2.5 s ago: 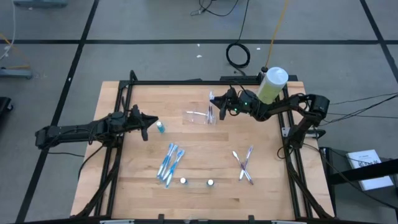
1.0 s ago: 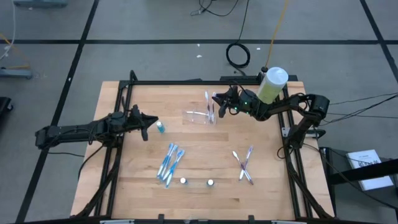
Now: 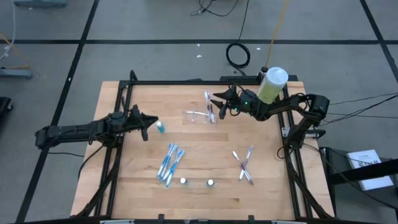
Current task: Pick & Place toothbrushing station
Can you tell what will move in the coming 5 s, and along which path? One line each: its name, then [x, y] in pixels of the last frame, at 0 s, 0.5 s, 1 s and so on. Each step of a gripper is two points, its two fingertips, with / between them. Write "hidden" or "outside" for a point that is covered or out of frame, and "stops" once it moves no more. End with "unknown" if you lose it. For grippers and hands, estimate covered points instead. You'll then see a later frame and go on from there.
purple and white toothbrush: [246, 163] [246, 163] [246, 163] [246, 163] [246, 163] [246, 163] [246, 164] [245, 165] [245, 164] [246, 161] [246, 154]
purple and white toothbrush: [243, 168] [243, 168] [243, 168] [243, 168] [243, 168] [243, 168] [244, 168] [249, 170] [249, 170] [250, 167] [250, 157]
robot's right gripper: [210, 100]/[213, 95] [212, 99]/[214, 94] [215, 107]/[217, 101] [225, 136]/[226, 130] [244, 153]/[247, 149] [249, 151]/[254, 147] [251, 151]/[255, 148] [245, 152]/[250, 149] [244, 150]/[248, 146] [244, 145]/[247, 143] [241, 135]/[243, 133]

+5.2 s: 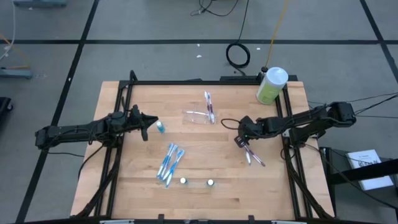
purple and white toothbrush: [246, 151] [245, 150] [245, 150] [244, 149] [241, 147] [237, 145] [227, 136] [220, 122] [218, 107] [215, 101] [214, 103]
purple and white toothbrush: [251, 153] [251, 152] [251, 152] [250, 152] [247, 149] [244, 147] [248, 155] [251, 161] stops
robot's right gripper: [241, 134]/[243, 132] [238, 135]/[243, 131] [238, 135]/[242, 132] [239, 134]/[241, 132] [236, 133]/[237, 132] [224, 134]/[225, 132] [217, 133]/[217, 131] [216, 116]/[217, 114] [219, 95]/[220, 93] [214, 90]/[215, 89] [213, 92]/[214, 90]

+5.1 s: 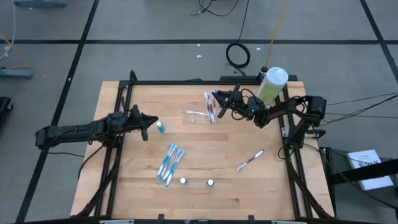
robot's right gripper: [212, 92]/[214, 91] [212, 94]/[214, 92] [213, 95]/[214, 94] [212, 98]/[213, 97] [212, 99]/[214, 97] [210, 100]/[214, 94] [210, 103]/[214, 96] [216, 98]/[221, 92] [209, 127]/[210, 120] [212, 130]/[213, 123] [213, 125]/[215, 119]

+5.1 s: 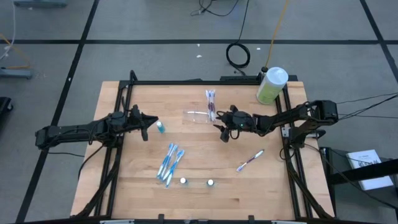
purple and white toothbrush: [251, 161] [251, 161] [251, 161] [251, 161] [251, 161] [250, 161] [249, 161] [244, 156] [235, 143] [228, 123] [227, 106]
robot's right gripper: [213, 125]/[216, 119] [216, 133]/[217, 126] [234, 154]/[233, 146] [241, 166]/[239, 159] [245, 169]/[244, 162] [242, 167]/[241, 161] [241, 164]/[241, 163] [235, 156]/[235, 156] [223, 141]/[223, 141] [223, 115]/[223, 115] [225, 99]/[225, 99]

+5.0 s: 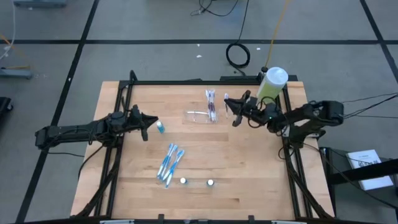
purple and white toothbrush: [227, 106] [213, 100] [210, 101] [208, 103] [208, 105] [209, 108] stops
robot's right gripper: [225, 99]/[225, 99] [213, 92]/[213, 92] [206, 93]/[206, 93] [205, 95]/[205, 95] [205, 97]/[205, 97] [207, 100]/[207, 100] [206, 102]/[206, 102] [206, 104]/[206, 104] [206, 105]/[207, 104] [206, 104]/[208, 101] [205, 104]/[208, 97]

